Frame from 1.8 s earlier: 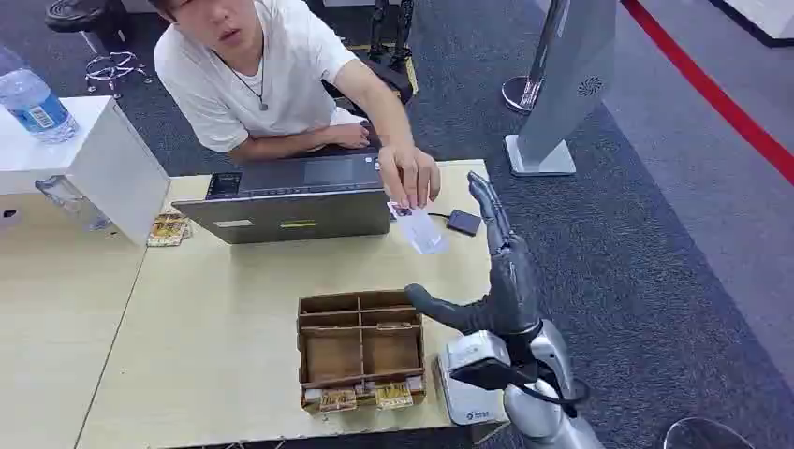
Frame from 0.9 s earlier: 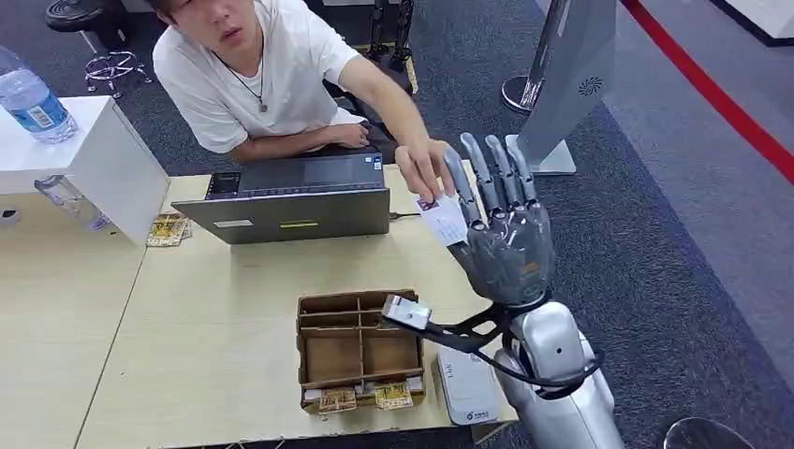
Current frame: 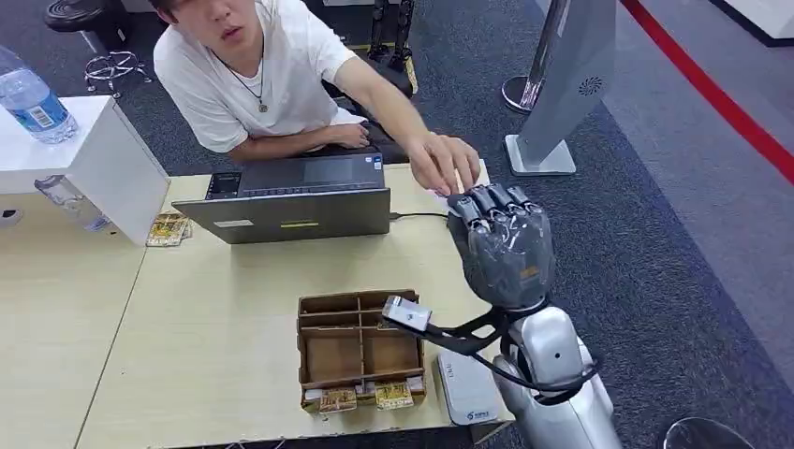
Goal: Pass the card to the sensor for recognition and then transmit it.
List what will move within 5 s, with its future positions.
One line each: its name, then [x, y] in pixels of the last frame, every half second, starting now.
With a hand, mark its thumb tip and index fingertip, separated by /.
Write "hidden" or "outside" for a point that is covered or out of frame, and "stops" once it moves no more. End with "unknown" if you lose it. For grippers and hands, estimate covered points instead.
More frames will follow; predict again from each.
white ID card: [460, 208] hidden hidden [475, 287] [473, 312] [474, 328] [479, 340] [482, 348] [483, 356] [481, 362] [480, 367]
grey robot hand: [452, 220]/[453, 201] [452, 218]/[452, 203] [465, 253]/[465, 239] [475, 286]/[476, 272] [475, 309]/[474, 298] [475, 324]/[474, 313] [480, 336]/[479, 324] [483, 343]/[483, 331] [484, 351]/[483, 338] [484, 357]/[482, 346] [484, 362]/[481, 352]
human hand on the right: [429, 187]/[447, 195] [367, 114]/[380, 128] [317, 124]/[320, 137] [267, 139]/[265, 153] [232, 162]/[236, 184] [237, 140]/[240, 158] [225, 154]/[230, 178] [240, 143]/[246, 172] [238, 151]/[240, 171] [235, 150]/[237, 172] [235, 145]/[239, 169]

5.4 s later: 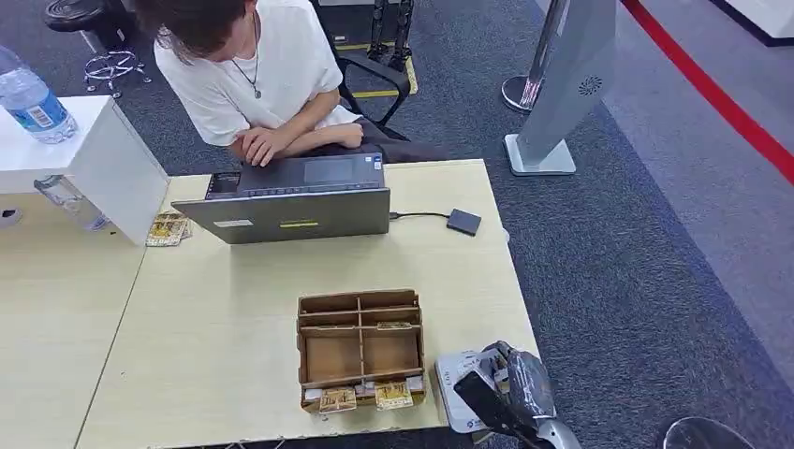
white ID card: [479, 367] [485, 362] [488, 358] [499, 334] [495, 291] [479, 249] [448, 208] [421, 177] [361, 164] [301, 150] [290, 145]
grey robot hand: [484, 362]/[481, 352] [489, 356]/[486, 346] [490, 352]/[489, 341] [498, 330]/[496, 319] [491, 289]/[490, 278] [469, 251]/[469, 237] [431, 223]/[433, 195] [419, 245]/[435, 168] [453, 267]/[484, 187] [488, 288]/[534, 207] [546, 309]/[588, 244]
human hand on the right: [242, 140]/[246, 161] [249, 136]/[257, 159] [253, 134]/[262, 156] [287, 129]/[292, 148] [333, 122]/[341, 135] [416, 190]/[457, 207] [416, 202]/[444, 198] [402, 174]/[424, 169] [349, 158]/[365, 158] [295, 142]/[306, 147] [288, 138]/[297, 145]

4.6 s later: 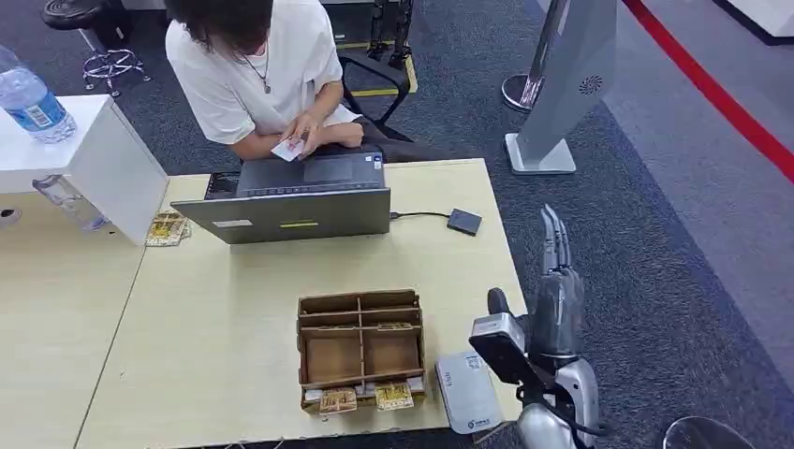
white ID card: [289, 148] [290, 144] [291, 141] [282, 142] [272, 159] [268, 169] stops
grey robot hand: [495, 293]/[543, 211] [559, 313]/[599, 252] [624, 333]/[654, 293] outside outside outside outside outside outside outside outside
human hand on the right: [284, 139]/[294, 145] [289, 137]/[297, 145] [294, 136]/[301, 144] [280, 133]/[281, 150] [270, 144]/[272, 161] [263, 150]/[267, 164] [259, 144]/[260, 159] [256, 133]/[254, 151] [253, 121]/[247, 143] stops

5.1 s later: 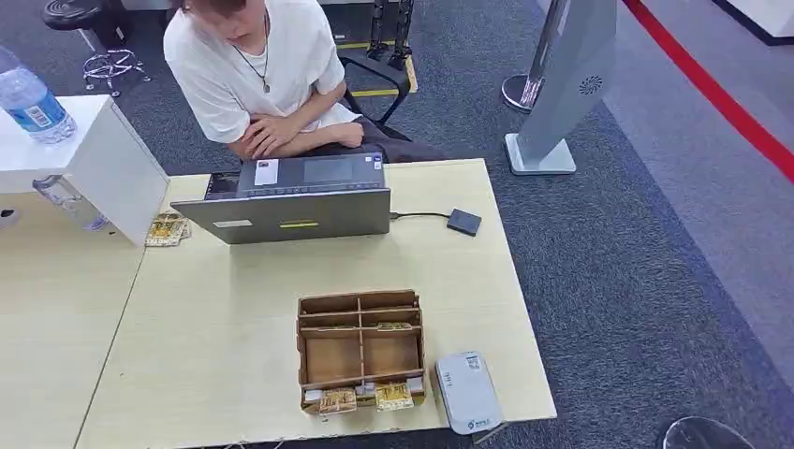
grey robot hand: outside outside outside outside outside outside outside outside outside [486, 425]/[391, 372] [462, 373]/[394, 289]
human hand on the right: [252, 117]/[244, 141] [246, 127]/[242, 150] [223, 158]/[230, 176] [230, 151]/[235, 170] [244, 139]/[241, 161] [237, 144]/[237, 166] [225, 157]/[232, 178] [235, 151]/[240, 167] [245, 140]/[251, 160] [251, 132]/[257, 156] [251, 131]/[258, 155]

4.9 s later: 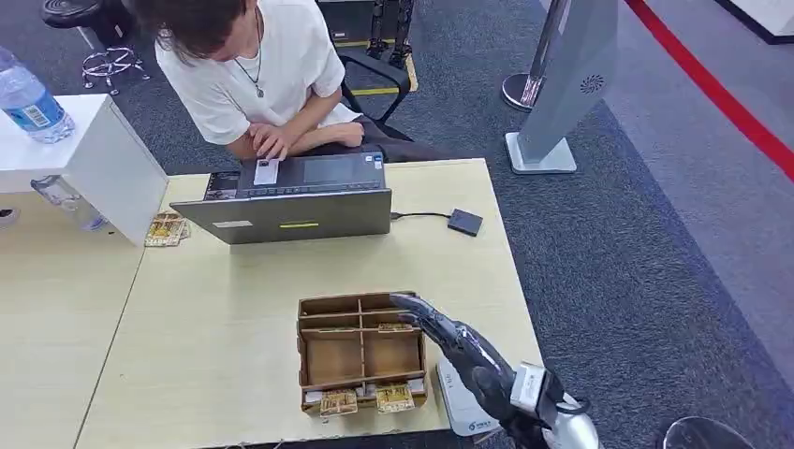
grey robot hand: [479, 376]/[391, 298] [393, 362]/[408, 256] [387, 351]/[376, 276] [387, 355]/[364, 287] [389, 361]/[359, 294] [391, 360]/[363, 293] [394, 359]/[367, 292] [395, 354]/[373, 298] [396, 348]/[379, 306] [396, 344]/[384, 310] [396, 339]/[389, 317]
human hand on the right: [251, 131]/[258, 155] [252, 131]/[258, 155] [252, 130]/[258, 155] [252, 128]/[261, 150] [254, 127]/[264, 146] [258, 130]/[267, 148] [262, 132]/[271, 151] [276, 133]/[283, 151] [291, 134]/[297, 150] [286, 130]/[293, 146] [277, 128]/[285, 144]

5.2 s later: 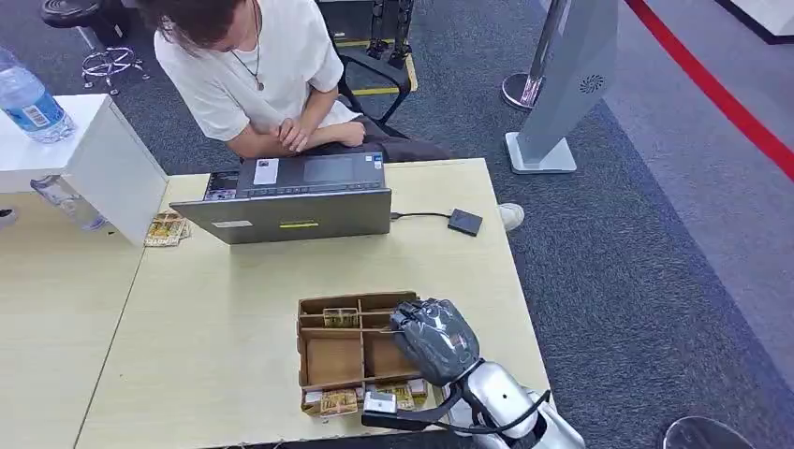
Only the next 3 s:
yellow printed card: [397, 331] [395, 325] [392, 300] [387, 245] [374, 175] [359, 145] hidden
grey robot hand: [397, 337]/[392, 321] [396, 332]/[391, 318] [393, 317]/[388, 302] [384, 267]/[382, 250] [369, 205]/[371, 171] [359, 222]/[370, 133] [396, 234]/[429, 148]
human hand on the right: [277, 129]/[284, 145] [295, 133]/[301, 148] [307, 125]/[316, 138] [330, 141]/[348, 151] [362, 181]/[386, 174] [335, 137]/[355, 145] [258, 129]/[264, 144]

